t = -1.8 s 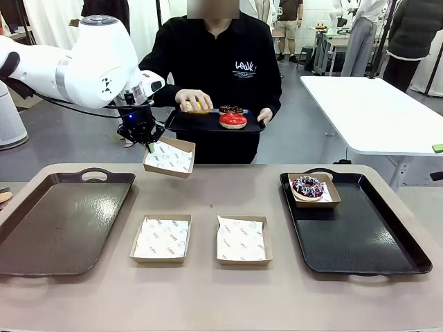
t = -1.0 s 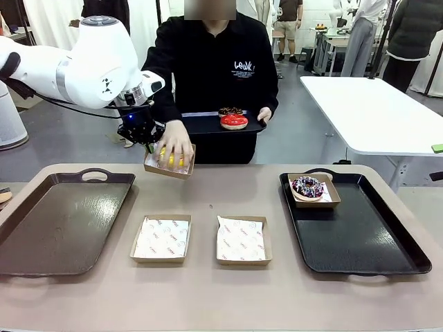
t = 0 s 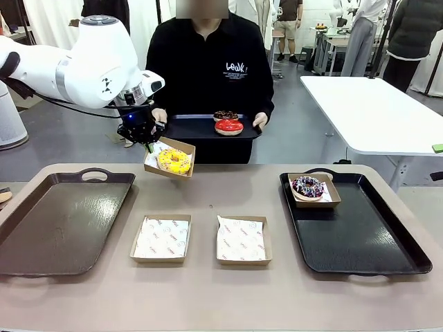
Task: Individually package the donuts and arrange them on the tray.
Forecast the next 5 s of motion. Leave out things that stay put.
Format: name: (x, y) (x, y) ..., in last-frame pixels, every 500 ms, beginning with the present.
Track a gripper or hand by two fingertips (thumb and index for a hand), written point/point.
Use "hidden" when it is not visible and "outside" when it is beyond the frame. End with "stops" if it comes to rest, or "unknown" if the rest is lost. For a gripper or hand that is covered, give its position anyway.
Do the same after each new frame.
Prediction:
yellow frosted donut: (174, 162) (174, 162) (174, 162) (153, 164) (118, 167) (95, 176) (93, 179) (93, 180) (88, 181) (70, 186) (69, 191)
chocolate sprinkle donut: (226, 117) (224, 117) (222, 117) (225, 116) (232, 115) (236, 115) stops
red frosted donut: (229, 127) (227, 128) (225, 128) (228, 127) (234, 125) (238, 124) (239, 125) stops
paper-lined cardboard box: (170, 158) (170, 158) (170, 158) (149, 160) (113, 164) (89, 172) (86, 176) (87, 177) (82, 178) (63, 182) (61, 188)
black serving tray: (211, 127) (209, 128) (208, 128) (210, 126) (216, 124) (219, 123) stops
hand on the left: (162, 122)/(156, 129) (162, 122)/(156, 129) (161, 122)/(156, 129) (166, 121)/(159, 128) (174, 120)/(166, 127) (178, 120)/(169, 126) stops
hand on the right: (253, 126)/(260, 131) (252, 126)/(258, 131) (250, 126)/(256, 131) (254, 124)/(259, 130) (261, 120)/(265, 129) (264, 119)/(269, 128) (264, 119)/(270, 128) (264, 120)/(270, 129) (265, 120)/(271, 129) (265, 120)/(271, 129) outside
robot's left gripper: (150, 150)/(150, 150) (150, 150)/(150, 150) (150, 150)/(150, 150) (153, 150)/(152, 150) (102, 150)/(101, 150) (73, 162)/(73, 162) (72, 166)/(72, 166) (72, 166)/(72, 166) (69, 167)/(68, 167) (36, 172)/(35, 172) (36, 183)/(35, 183)
robot's right gripper: (431, 178)/(432, 151) (431, 178)/(432, 151) (431, 178)/(432, 151) (419, 174)/(415, 151) (392, 148)/(376, 129) (355, 167)/(331, 156) (347, 185)/(323, 177) (346, 184)/(322, 175) (341, 184)/(315, 176) (303, 191)/(269, 192) (291, 200)/(257, 203)

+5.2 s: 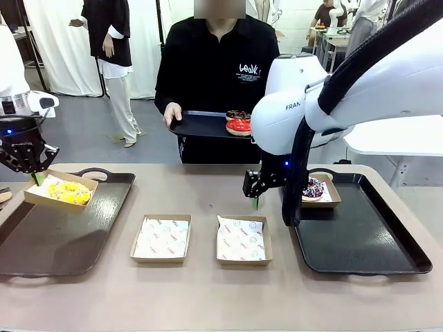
yellow frosted donut: (69, 193) (68, 193) (70, 191) (77, 186) (89, 184) (97, 186) (99, 186) (101, 186) (105, 187) (106, 190) (107, 190)
paper-lined cardboard box: (61, 191) (61, 191) (64, 189) (70, 185) (82, 183) (91, 184) (93, 184) (96, 184) (99, 185) (101, 188) (101, 188)
robot's left gripper: (39, 184)/(38, 184) (38, 183)/(38, 183) (38, 183)/(38, 183) (47, 179)/(46, 179) (63, 175)/(63, 175) (74, 176)/(73, 176) (75, 177)/(75, 177) (77, 177)/(77, 177) (82, 179)/(81, 179) stops
robot's right gripper: (289, 203)/(256, 207) (292, 202)/(258, 205) (291, 202)/(258, 205) (283, 216)/(248, 216) (292, 230)/(257, 228) (294, 232)/(259, 231) (294, 232)/(260, 231) (292, 232)/(258, 230) (284, 234)/(250, 231) (284, 236)/(250, 234) (284, 237)/(250, 234)

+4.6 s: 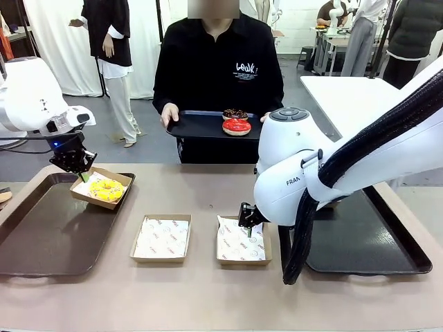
paper-lined cardboard box: (244, 240) (244, 240) (244, 240) (244, 240) (243, 240) (243, 240) (246, 210) (247, 180) (242, 151) (236, 153) (234, 154)
hand on the left: (176, 120)/(167, 127) (177, 120)/(168, 127) (177, 120)/(168, 127) (178, 120)/(169, 127) (177, 120)/(169, 127) (176, 120)/(168, 127) (174, 117)/(166, 127) (181, 114)/(176, 123) (224, 106)/(234, 101) (229, 115)/(240, 110) (233, 122)/(243, 121)
robot's left gripper: (85, 181)/(84, 181) (84, 181)/(84, 181) (83, 180)/(83, 180) (90, 181)/(76, 182) (93, 180)/(72, 181) (96, 177)/(67, 179) (89, 166)/(61, 177) (33, 139)/(18, 166) (5, 141)/(2, 174) (6, 150)/(4, 182) (6, 149)/(4, 182)
robot's right gripper: (284, 237)/(250, 234) (284, 237)/(250, 234) (281, 238)/(253, 236) (274, 238)/(259, 237) (267, 238)/(265, 238) (266, 238)/(266, 238) (269, 224)/(269, 224) (274, 170)/(274, 170) (266, 144)/(266, 144) (258, 147)/(257, 147) (257, 146)/(257, 146)

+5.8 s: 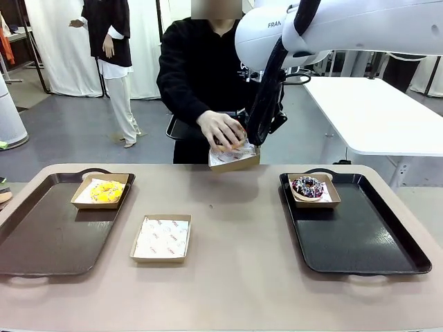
chocolate sprinkle donut: (229, 140) (230, 144) (232, 148) (233, 151) (233, 151) (252, 150) (280, 155) (329, 182) (343, 199) stops
red frosted donut: (235, 127) (232, 128) (229, 129) (225, 130) (221, 132) (223, 129) (228, 127) (238, 125) (242, 124) stops
paper-lined cardboard box: (234, 154) (234, 154) (234, 155) (235, 155) (235, 155) (254, 152) (284, 156) (336, 183) (351, 200) stops
black serving tray: (217, 127) (213, 128) (209, 130) (205, 131) (201, 133) (203, 130) (208, 127) (219, 124) (223, 123) stops
hand on the left: (239, 131)/(242, 140) (212, 129)/(212, 137) (185, 127)/(181, 134) (163, 126)/(156, 132) (159, 129)/(151, 135) (162, 126)/(154, 131) (167, 122)/(158, 128) (177, 119)/(168, 125) (181, 117)/(172, 122) stops
hand on the right: outside outside outside outside outside outside (254, 125)/(260, 130) (262, 123)/(268, 128) (265, 123)/(272, 128) stops
robot's left gripper: (5, 149)/(4, 182) (5, 149)/(4, 182) (5, 149)/(4, 182) (5, 149)/(4, 182) (5, 149)/(4, 182) (7, 149)/(5, 182) (36, 135)/(25, 164) (79, 145)/(56, 164) (119, 191)/(90, 199) (139, 208)/(108, 210) (149, 226)/(118, 223)
robot's right gripper: (257, 145)/(257, 145) (257, 145)/(257, 145) (257, 145)/(257, 145) (257, 145)/(257, 145) (257, 145)/(257, 145) (258, 145)/(257, 145) (306, 142)/(305, 142) (362, 175)/(362, 175) (379, 194)/(379, 194) stops

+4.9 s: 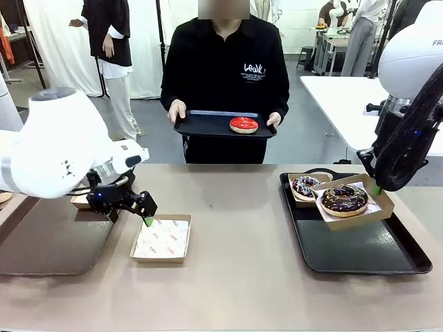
chocolate sprinkle donut: (344, 201) (344, 201) (344, 201) (341, 200) (333, 210) (327, 223) (324, 228) (324, 227) (324, 227) (327, 236) (327, 236)
paper-lined cardboard box: (352, 201) (352, 201) (352, 201) (349, 200) (340, 211) (333, 223) (330, 228) (330, 228) (330, 228) (332, 237) (332, 237)
robot's left gripper: (149, 224)/(117, 221) (152, 227)/(121, 225) (152, 227)/(120, 225) (151, 228)/(119, 226) (152, 237)/(118, 234) (153, 234)/(118, 233) (152, 236)/(117, 235) (153, 236)/(119, 236) (145, 238)/(128, 238) (140, 237)/(136, 237) (140, 236)/(137, 236)
robot's right gripper: (377, 193)/(377, 192) (377, 192)/(377, 192) (377, 192)/(377, 192) (376, 192)/(375, 192) (364, 199)/(363, 199) (354, 221)/(353, 221) (353, 221)/(352, 221) (353, 220)/(352, 220) (360, 220)/(346, 219) (366, 220)/(341, 218) (376, 216)/(340, 213)

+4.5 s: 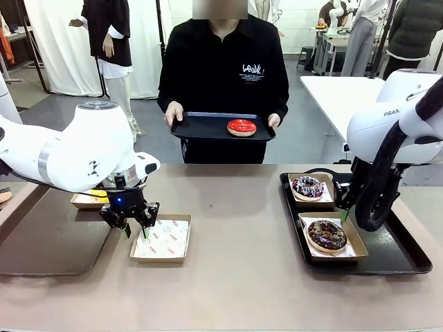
red frosted donut: (242, 127) (241, 127) (241, 126) (240, 126) (240, 127) (238, 126) (234, 126) (235, 125) (232, 120) (219, 147) (213, 164)
paper-lined cardboard box: (162, 239) (159, 238) (162, 235) (177, 215) (192, 184) (204, 170) (210, 164) stops
hand on the left: (180, 120)/(171, 127) (180, 120)/(171, 126) (180, 119)/(171, 126) (180, 119)/(171, 126) (179, 119)/(170, 126) (179, 114)/(179, 118) (216, 115)/(231, 113) (228, 133)/(247, 126) (227, 124)/(245, 121) (227, 143)/(234, 153) (228, 152)/(226, 167)
hand on the right: (269, 126)/(273, 130) (268, 125)/(273, 129) (268, 125)/(273, 129) (266, 124)/(272, 129) (266, 125)/(272, 129) (264, 125)/(270, 130) (260, 125)/(267, 130) (261, 125)/(267, 131) (262, 127)/(268, 132) (266, 128)/(272, 132) (269, 128)/(275, 132)
robot's left gripper: (140, 237)/(136, 237) (140, 236)/(137, 236) (140, 232)/(140, 232) (153, 215)/(152, 215) (169, 177)/(169, 177) (181, 162)/(181, 162) (188, 157)/(187, 157) stops
robot's right gripper: (366, 220)/(341, 218) (376, 216)/(340, 213) (389, 213)/(357, 201) outside outside outside outside stops

